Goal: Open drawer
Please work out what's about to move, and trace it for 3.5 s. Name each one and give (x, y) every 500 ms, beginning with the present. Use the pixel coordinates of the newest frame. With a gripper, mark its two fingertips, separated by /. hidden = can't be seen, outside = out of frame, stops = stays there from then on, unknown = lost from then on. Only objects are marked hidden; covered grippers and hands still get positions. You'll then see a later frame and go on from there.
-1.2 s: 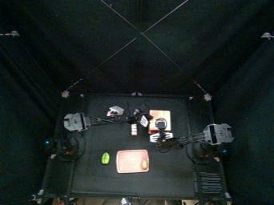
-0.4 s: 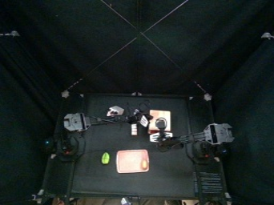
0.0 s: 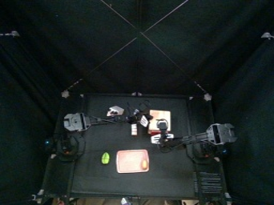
wooden drawer with red front: (159, 126) (159, 128) (159, 131) (159, 133) (159, 135) (159, 137) stops
robot's right gripper: (155, 138)/(160, 137) (155, 141)/(159, 140) (154, 145)/(159, 144) (154, 149)/(159, 148) (154, 151)/(159, 150) (154, 152)/(159, 150) stops

